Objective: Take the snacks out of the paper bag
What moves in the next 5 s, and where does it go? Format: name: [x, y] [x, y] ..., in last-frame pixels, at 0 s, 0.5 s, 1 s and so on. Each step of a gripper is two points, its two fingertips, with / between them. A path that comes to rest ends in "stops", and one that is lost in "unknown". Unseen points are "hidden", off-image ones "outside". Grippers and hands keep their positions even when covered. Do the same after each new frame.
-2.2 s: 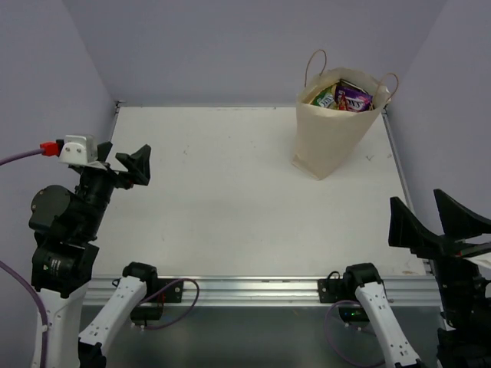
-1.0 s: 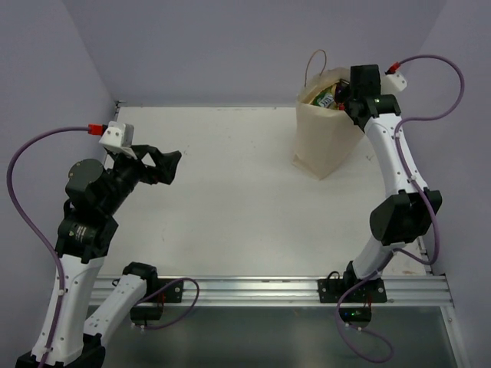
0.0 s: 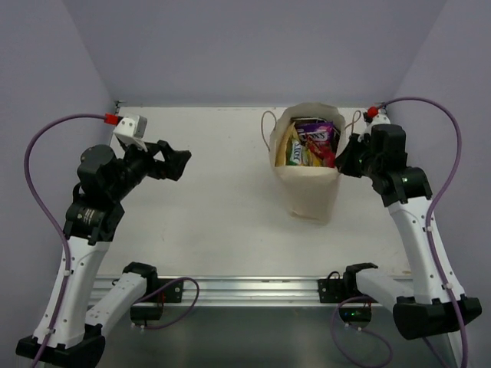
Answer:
paper bag: [308, 161] [303, 175] [307, 173] [312, 171] [313, 178] [309, 187] [308, 192] [308, 194] [307, 196] stops
small red snack packet: [315, 148] [302, 161] [307, 157] [308, 160] [303, 167] [297, 174] [296, 179] hidden [262, 146] [228, 147] [189, 163]
green and yellow Fox's candy bag: [299, 154] [296, 177] [301, 173] [306, 178] [304, 189] [300, 198] [300, 204] [300, 206] stops
purple Fox's candy bag: [315, 136] [300, 148] [308, 145] [304, 147] [296, 155] [291, 164] [291, 169] [291, 171] [290, 173] stops
large pink crisp bag: [328, 157] [320, 171] [325, 169] [329, 164] [327, 165] [321, 171] [319, 175] [320, 176] stops
dark brown crisp bag: [311, 127] [295, 143] [303, 140] [300, 142] [293, 150] [288, 159] [289, 162] [289, 164] [287, 166] stops
tan crisp bag: [286, 150] [278, 174] [284, 169] [289, 180] [289, 195] [286, 205] [287, 210] stops
robot's left gripper: [162, 145]/[190, 152] [180, 144]/[203, 150] [182, 144]/[204, 151] [183, 145]/[205, 154] [212, 152]/[232, 164] [250, 167]/[272, 181] [284, 179]/[301, 197] [292, 178]/[299, 193] [287, 169]/[287, 169] [197, 134]/[197, 134] [191, 155]/[193, 155]
robot's right gripper: [336, 160]/[336, 160] [326, 167]/[333, 167] [336, 150]/[350, 153] [346, 142]/[347, 142] [335, 140]/[336, 140] [319, 155]/[319, 155] [317, 158]/[317, 158] [316, 159]/[316, 159] [319, 160]/[319, 160] stops

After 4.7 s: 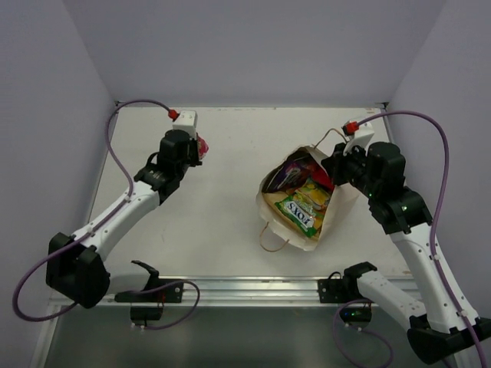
small red snack packet: [198, 148] [182, 176] hidden [182, 176] stops
green and yellow Fox's candy bag: [302, 209] [302, 209] [302, 209] [303, 211] [304, 212] [305, 213] [305, 213] [305, 213] [306, 212] [298, 196] [252, 149]
robot's left gripper: [196, 147]/[196, 147] [177, 167]/[197, 162] [251, 147]/[268, 168] [298, 180]/[302, 210] [305, 198]/[308, 228] [299, 200]/[300, 231] [296, 203]/[296, 232] [299, 197]/[302, 226] [306, 207]/[307, 226] [303, 201]/[303, 201] [216, 132]/[216, 132]

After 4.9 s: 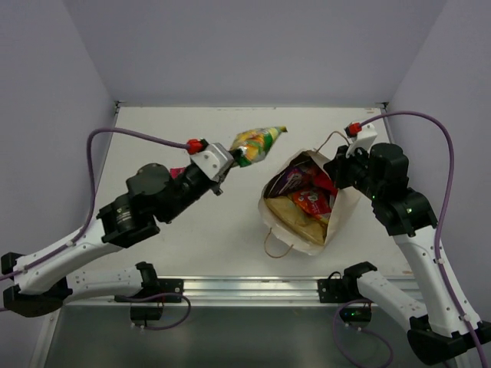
green and yellow Fox's candy bag: [255, 145] [242, 162] [232, 175] stops
small red snack packet: [313, 201] [313, 201] [313, 201] [313, 201] [314, 201] [316, 201] [301, 187] [242, 150] [223, 152] [213, 153] [213, 153]
robot's left gripper: [242, 150]/[242, 150] [220, 139]/[220, 139] [216, 135]/[240, 148] [287, 185]/[308, 200] [298, 204]/[318, 207] [311, 202]/[323, 203] [304, 194]/[304, 194] [206, 148]/[206, 148] [199, 147]/[213, 144] [250, 155]/[271, 160] [297, 202]/[319, 209]

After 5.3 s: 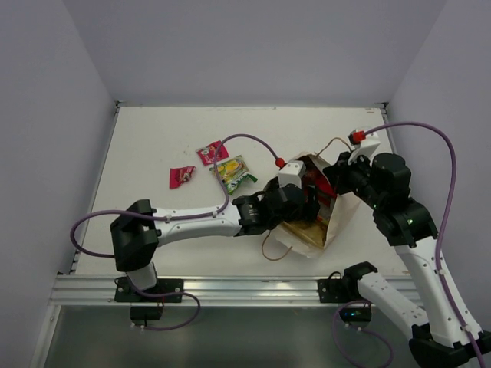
orange Fox's candy bag: [315, 205] [315, 205] [297, 197] [222, 170] [182, 214] stops
purple Fox's candy bag: [295, 181] hidden [298, 176] [297, 177] [297, 177] [297, 177] [297, 177] [297, 177] [296, 177] [275, 162] [211, 127]
tan crisp bag: [299, 222] [299, 221] [300, 218] [302, 214] [302, 214] [302, 214] [302, 214] [302, 215] [301, 215] [300, 213] [300, 210]
robot's left gripper: [294, 201]/[318, 205] [305, 195]/[308, 196] [293, 185]/[293, 185] [194, 152]/[194, 152] [169, 209]/[192, 199] [254, 166]/[276, 179] [293, 174]/[312, 192] [285, 167]/[306, 183] [296, 177]/[306, 186] [290, 167]/[290, 167] [182, 117]/[182, 117]

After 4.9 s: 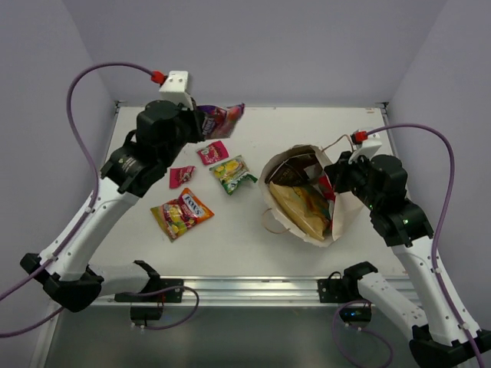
purple Fox's candy bag: [218, 122] [190, 140] [173, 160] hidden [170, 165] [170, 165] [170, 165] hidden [170, 165] stops
large pink crisp bag: [326, 188] [326, 188] [326, 188] [328, 194] [329, 197] [329, 199] [316, 189] [282, 161] [241, 123] [221, 124] [221, 126]
robot's left gripper: [204, 117]/[204, 117] [182, 134]/[182, 134] [157, 155]/[179, 146] [266, 154]/[284, 172] [312, 175]/[315, 206] [333, 185]/[331, 201] [316, 189]/[316, 189] [279, 136]/[279, 136] [198, 73]/[198, 73] [190, 86]/[190, 86] [206, 101]/[206, 101]

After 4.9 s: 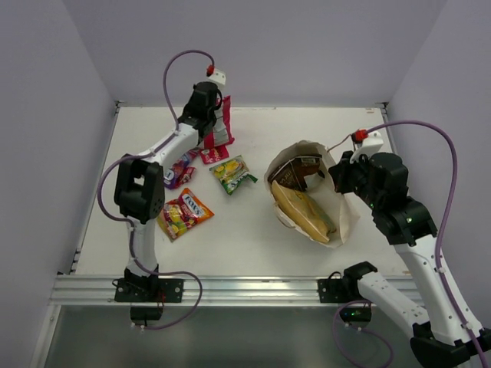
large pink crisp bag: [215, 124] [237, 130] [241, 141] [242, 146] stops
dark brown crisp bag: [297, 173] [296, 175] [296, 176] [296, 176] hidden hidden hidden [273, 138] [220, 100] [201, 100] [204, 116]
robot's left gripper: [194, 100]/[194, 100] [221, 108]/[238, 116] [221, 92]/[251, 105] [296, 164]/[315, 192] [289, 155]/[307, 180] [292, 156]/[306, 178] [301, 173]/[301, 173] [275, 115]/[275, 115] [177, 68]/[177, 68] [201, 62]/[201, 62] [178, 123]/[178, 123]

